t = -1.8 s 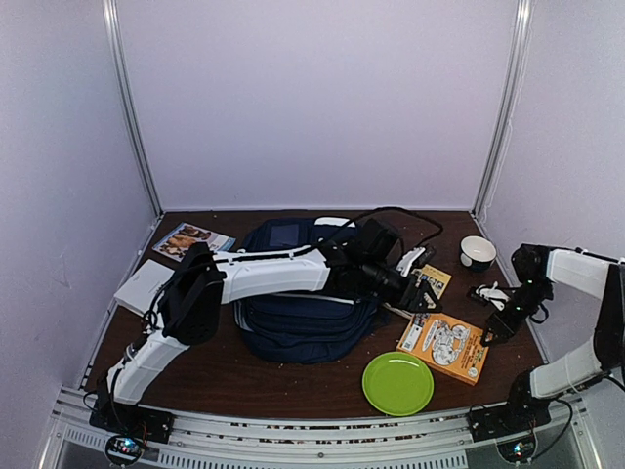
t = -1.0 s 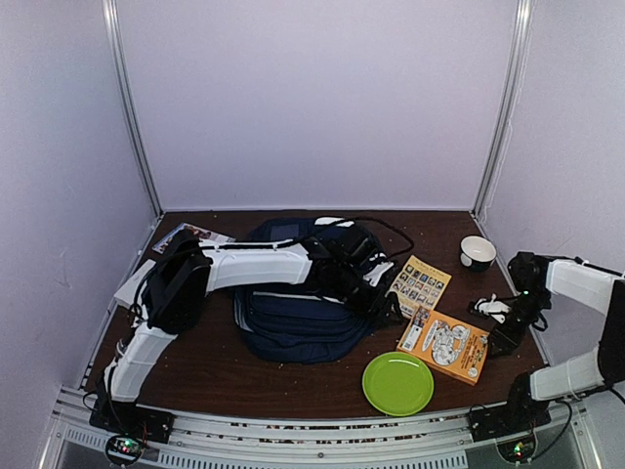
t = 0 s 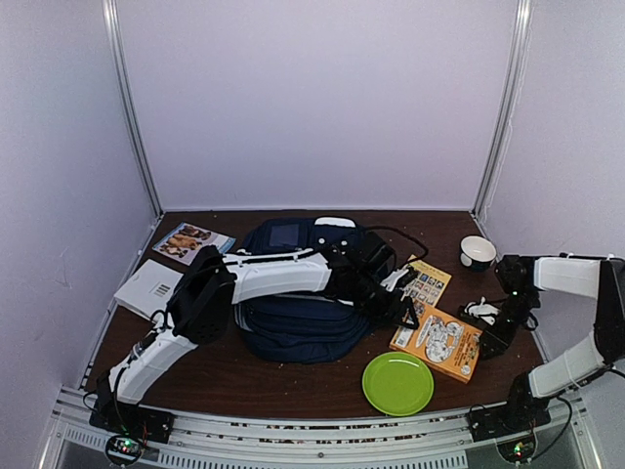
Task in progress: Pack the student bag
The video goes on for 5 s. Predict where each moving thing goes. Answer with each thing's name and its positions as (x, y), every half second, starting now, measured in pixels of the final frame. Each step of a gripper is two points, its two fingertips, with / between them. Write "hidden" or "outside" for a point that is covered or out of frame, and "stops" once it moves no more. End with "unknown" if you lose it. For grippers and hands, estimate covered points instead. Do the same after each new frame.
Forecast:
orange book: (438, 341) (431, 337) (428, 335) (428, 335) (429, 338) (430, 331) (431, 325) (432, 321) (430, 326) (428, 325) (428, 318)
robot's left gripper: (401, 327)/(418, 329) (414, 290)/(429, 291) (368, 288)/(388, 291) (360, 319)/(377, 324) (371, 350)/(387, 357) (373, 342)/(390, 349) (375, 308)/(397, 304) (385, 322)/(407, 310) (397, 340)/(416, 322) (397, 334)/(415, 317) (394, 331)/(412, 316)
robot's right gripper: (480, 357)/(487, 345) (462, 339)/(470, 327) (462, 322)/(469, 307) (442, 322)/(447, 311) (443, 321)/(443, 320) (452, 305)/(453, 305) (454, 292)/(463, 289) (455, 312)/(467, 306) (447, 327)/(456, 322) (449, 327)/(453, 326) (440, 321)/(441, 322)

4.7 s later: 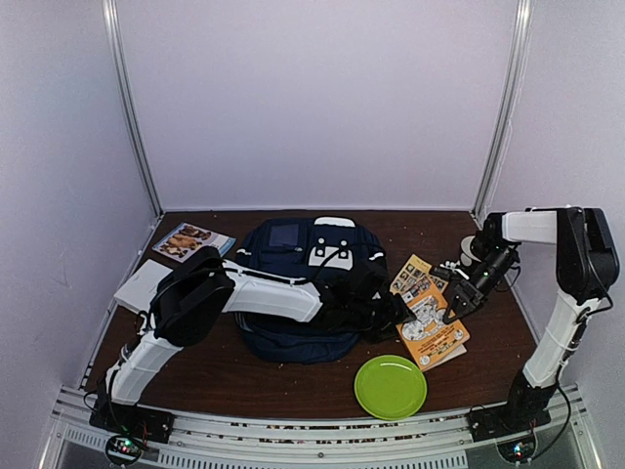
orange book: (428, 323) (428, 316) (428, 308) (421, 302) (403, 281) (384, 260) (374, 248) (364, 239) (360, 214) (358, 208) (306, 227)
robot's left gripper: (396, 332)/(414, 317) (392, 328)/(411, 312) (403, 306)/(420, 290) (404, 294)/(408, 289) (401, 255)/(405, 253) (375, 228)/(378, 229) (366, 231)/(368, 231) (354, 215)/(356, 214) (345, 221)/(351, 221) (346, 227)/(348, 227) (293, 246)/(297, 247)
robot's right gripper: (445, 323)/(448, 323) (443, 316)/(444, 317) (445, 309)/(445, 311) (446, 304)/(446, 312) (458, 262)/(470, 258) (426, 243)/(431, 234) (390, 239)/(389, 230) (389, 236)/(387, 236) (387, 212)/(385, 213) (385, 207)/(383, 208) (382, 251)/(387, 240)

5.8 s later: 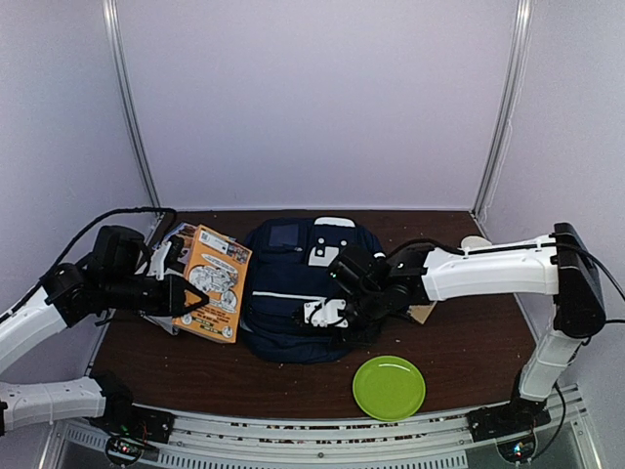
orange book: (212, 284) (210, 288) (210, 286) (230, 302) (282, 327) (290, 312) (297, 297) (301, 284) (289, 290) (294, 290) (302, 294)
robot's left gripper: (201, 300)/(206, 299) (198, 305)/(204, 304) (198, 304)/(203, 304) (215, 320)/(215, 321) (266, 340)/(269, 341) (296, 320)/(300, 319) (297, 301)/(301, 298) (284, 296)/(293, 293) (256, 304)/(276, 301) (269, 291)/(288, 290) (257, 287)/(279, 287)
robot's right gripper: (332, 347)/(330, 324) (324, 347)/(323, 325) (324, 309)/(324, 306) (320, 231)/(321, 228) (325, 221)/(326, 218) (328, 225)/(329, 223) (330, 224)/(331, 221) (331, 223)/(332, 221) (334, 231)/(335, 228) stops

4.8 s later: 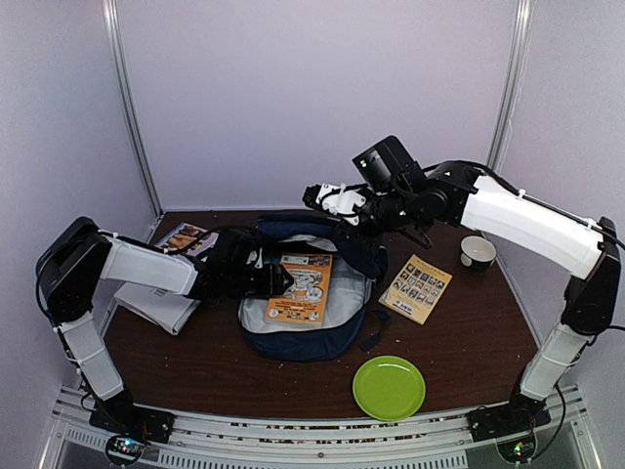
orange book: (300, 289) (305, 300) (305, 300) (305, 300) (306, 287) (307, 275) (307, 273) hidden hidden hidden hidden
robot's left gripper: (272, 282)/(291, 280) (260, 298)/(276, 302) (255, 314)/(266, 320) (299, 320)/(299, 320) (307, 344)/(307, 344) (297, 312)/(297, 312) (303, 313)/(303, 313) (276, 348)/(276, 348) (260, 356)/(266, 364) (267, 299)/(293, 323) (271, 302)/(297, 325)
robot's right gripper: (339, 232)/(340, 230) (341, 229)/(342, 226) (338, 235)/(339, 233) (338, 236)/(339, 234) (338, 237)/(339, 235) (339, 237)/(339, 235) (339, 238)/(340, 236) (340, 296)/(341, 277) (401, 283)/(410, 265) (395, 295)/(404, 277) (383, 296)/(391, 279)

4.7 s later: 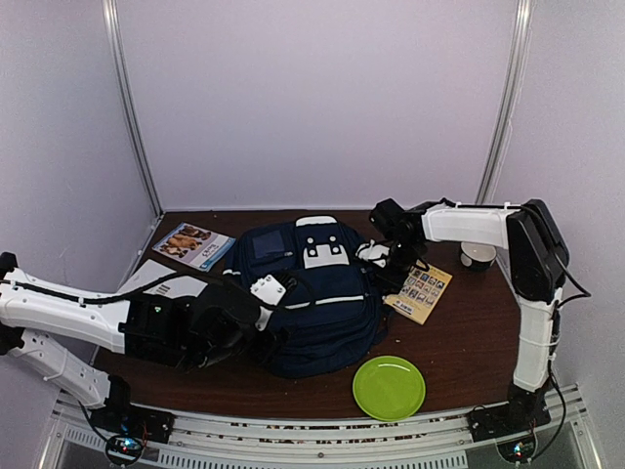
robot's left gripper: (270, 303)/(296, 326) (272, 302)/(298, 325) (282, 292)/(307, 316) (337, 259)/(363, 273) (387, 283)/(409, 289) (395, 297)/(416, 296) (394, 303)/(410, 298) (377, 309)/(396, 302) (387, 302)/(398, 296) (394, 298)/(394, 298) (396, 299)/(403, 294)
robot's right gripper: (383, 292)/(392, 274) (386, 304)/(392, 289) (420, 346)/(423, 334) (435, 296)/(444, 287) (433, 294)/(446, 289) (432, 299)/(446, 296) (424, 298)/(437, 299) (420, 300)/(430, 304) (420, 305)/(431, 308) stops

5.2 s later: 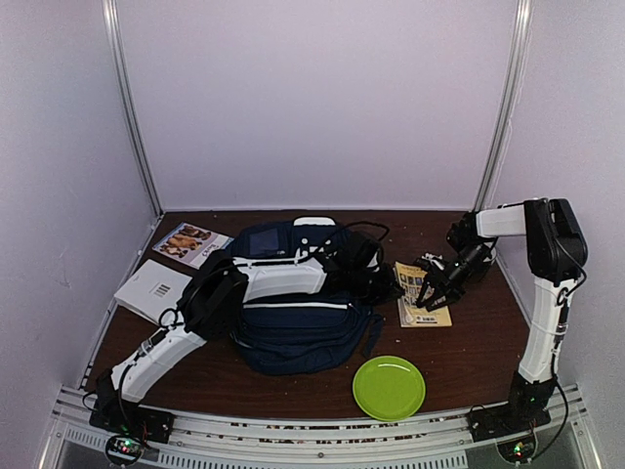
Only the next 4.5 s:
yellow paperback book: (423, 296) (428, 297) (431, 297) (431, 297) (431, 297) (421, 293) (408, 288) (406, 286) (403, 288) (401, 288)
robot's left gripper: (401, 297)/(404, 294) (407, 296)/(409, 294) (403, 292)/(403, 292) (380, 283)/(391, 281) (361, 262)/(372, 260) (363, 271)/(382, 268) (378, 289)/(401, 279) (381, 295)/(397, 284) (390, 293)/(397, 285) (391, 290)/(393, 288)
robot's right gripper: (418, 306)/(428, 310) (417, 306)/(427, 310) (433, 286)/(443, 289) (429, 299)/(438, 298) (412, 319)/(422, 314) (414, 317)/(415, 317) (417, 294)/(417, 294) (415, 291)/(416, 290) (413, 291)/(413, 291) (421, 288)/(428, 286)

